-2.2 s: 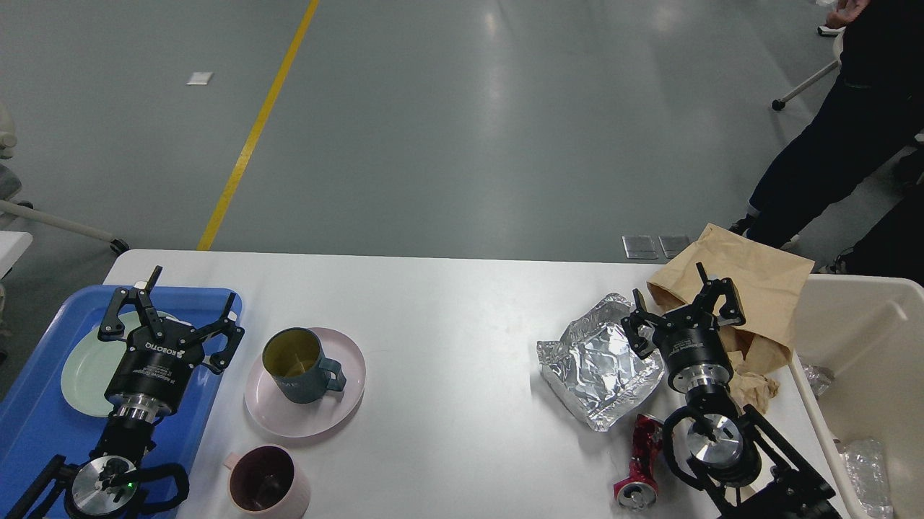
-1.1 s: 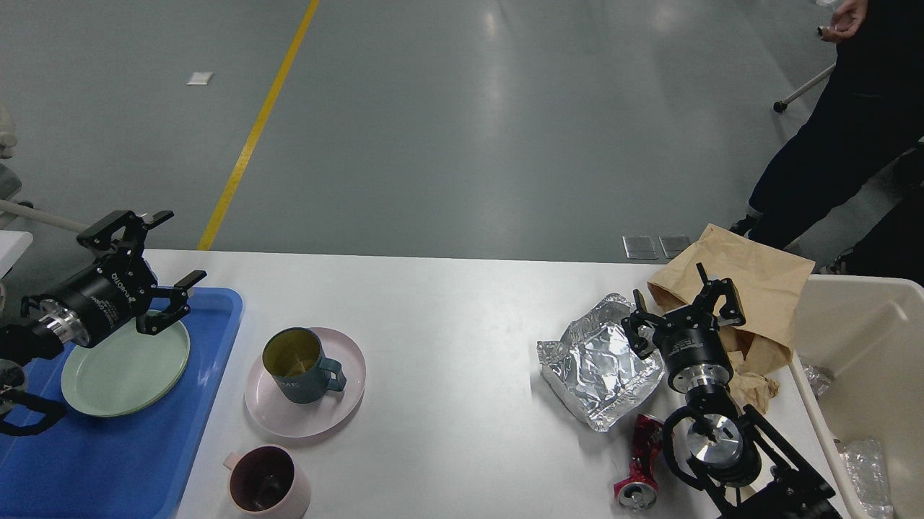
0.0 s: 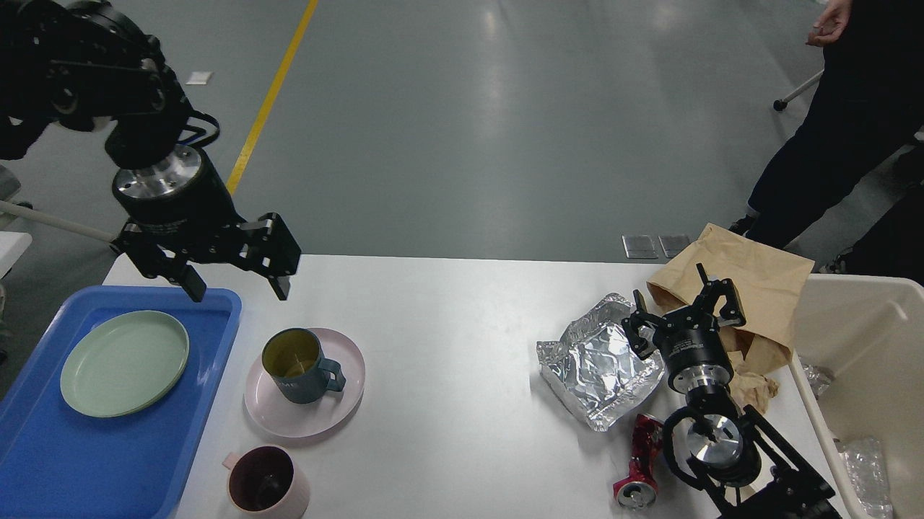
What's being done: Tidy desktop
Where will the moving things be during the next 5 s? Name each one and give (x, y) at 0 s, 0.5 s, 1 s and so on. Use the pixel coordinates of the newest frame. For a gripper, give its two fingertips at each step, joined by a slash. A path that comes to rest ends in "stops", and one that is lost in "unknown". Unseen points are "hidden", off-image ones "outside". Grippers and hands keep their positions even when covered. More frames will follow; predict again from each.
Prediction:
pink mug: (269, 486) (269, 486) (269, 486) (269, 486) (269, 486) (269, 486) (269, 486) (252, 464) (230, 434) (192, 375) (116, 388)
robot's left gripper: (292, 298)/(214, 297) (312, 338)/(215, 337) (252, 307)/(160, 320) (234, 421)/(165, 444) (244, 476)/(181, 494) (267, 479)/(217, 493) (257, 494)/(245, 497) (244, 497)/(244, 497) (205, 447)/(205, 447) (182, 373)/(182, 373) (72, 392)/(72, 392)

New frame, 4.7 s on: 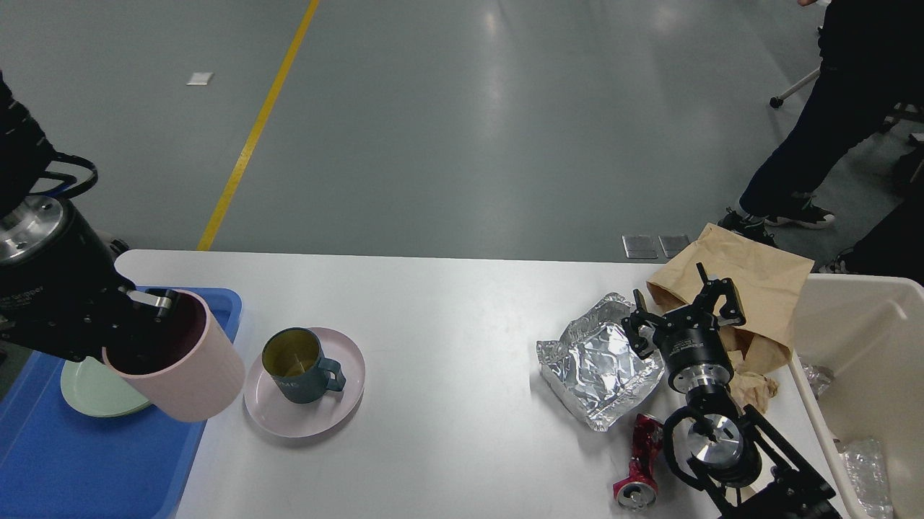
pink mug: (175, 356) (74, 411) (26, 440) (27, 446) (29, 448) (36, 447) (34, 449) (32, 454) (36, 457) stops
robot's left gripper: (154, 367)/(154, 367) (27, 430)/(27, 430) outside outside (17, 449)/outside (32, 443)/outside (29, 447)/outside (25, 452)/outside (23, 451)/outside (24, 448)/outside (2, 454)/outside

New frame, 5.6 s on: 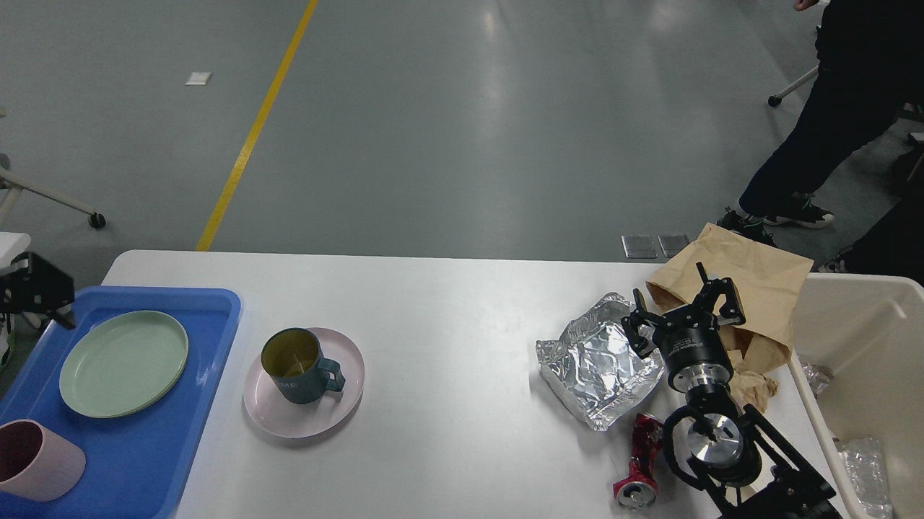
dark teal mug: (300, 365) (300, 365) (300, 365) (300, 365) (300, 365) (300, 365) (292, 358) (277, 347) (262, 336) (212, 324) (145, 356)
robot's left gripper: (68, 320)/outside (285, 283)/(195, 290) (296, 282)/(206, 289) (286, 313)/(216, 333) (275, 340)/(218, 363) (292, 360)/(247, 379) (274, 374)/(268, 376) (266, 380)/(266, 380) (237, 349)/(237, 349) (225, 285)/(225, 285) (163, 323)/(163, 323)

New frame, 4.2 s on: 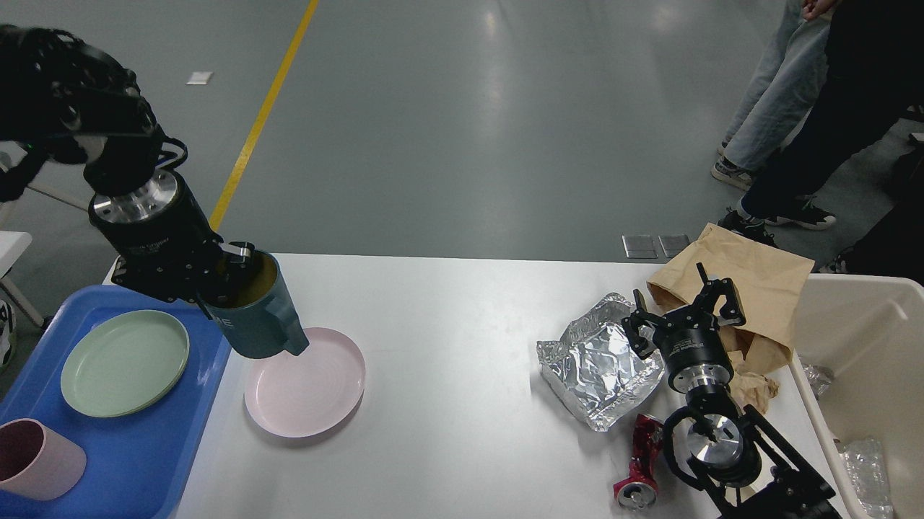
dark teal mug: (251, 306) (185, 337) (118, 371) (90, 448) (103, 461) (110, 465) stops
robot's left gripper: (218, 317)/(218, 317) (229, 292)/(229, 292) (93, 368)/(93, 368) (59, 475)/(59, 475) (87, 456)/(45, 470) (102, 432)/(31, 458) (107, 427)/(36, 453) (115, 331)/(34, 352) (308, 265)/(226, 280) (304, 289)/(223, 310) (295, 341)/(241, 382)

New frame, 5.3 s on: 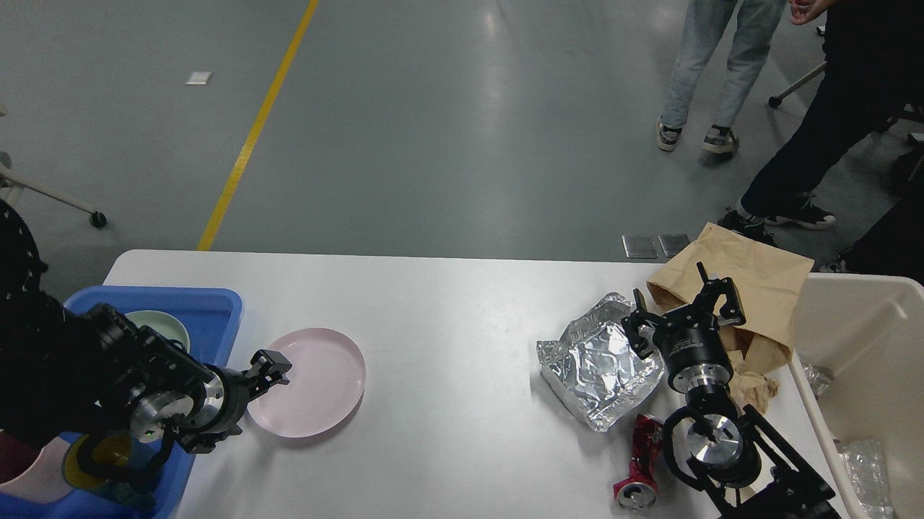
pink plate: (305, 382) (305, 382) (307, 380) (308, 380) (310, 382) (313, 383) (304, 320) (275, 280) (106, 297) (81, 331) (110, 342)
robot's left gripper: (278, 377)/(233, 421) (273, 390)/(240, 428) (292, 411)/(275, 434) (282, 420)/(269, 437) (271, 427)/(271, 427) (269, 428)/(269, 428) (241, 370)/(241, 370) (219, 326)/(219, 326) (46, 345)/(46, 345) (31, 373)/(31, 373) (64, 384)/(58, 391)

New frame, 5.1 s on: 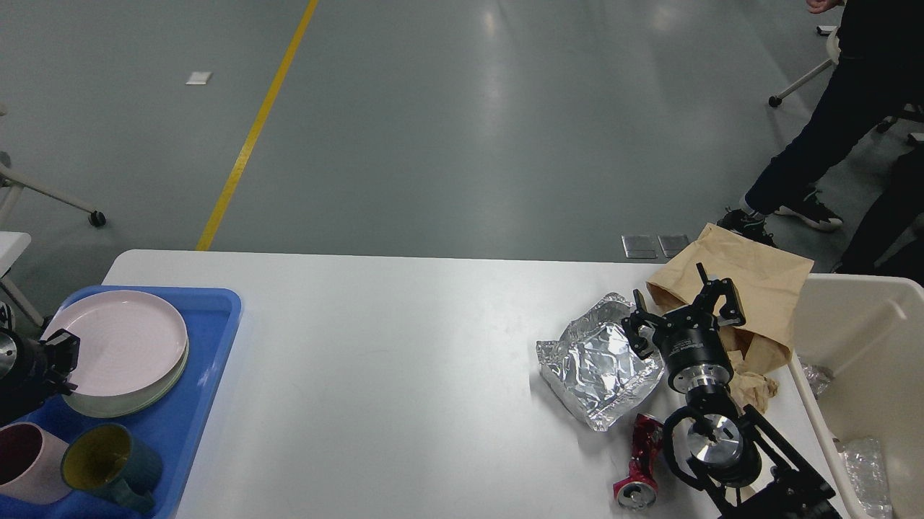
pink plate: (114, 343) (114, 343) (117, 345) (116, 345) (103, 350) (109, 343) (113, 346) (123, 355) (130, 360) stops
robot's left gripper: (67, 381)/(55, 394) (78, 361)/(33, 411) (82, 361)/(36, 412) (84, 363)/(38, 414) (72, 367)/(25, 422) (75, 363)/(30, 416) (67, 397)/(66, 399) (76, 368)/(35, 418) (97, 282)/(63, 337) (138, 158)/(167, 215) (169, 183)/(225, 219)

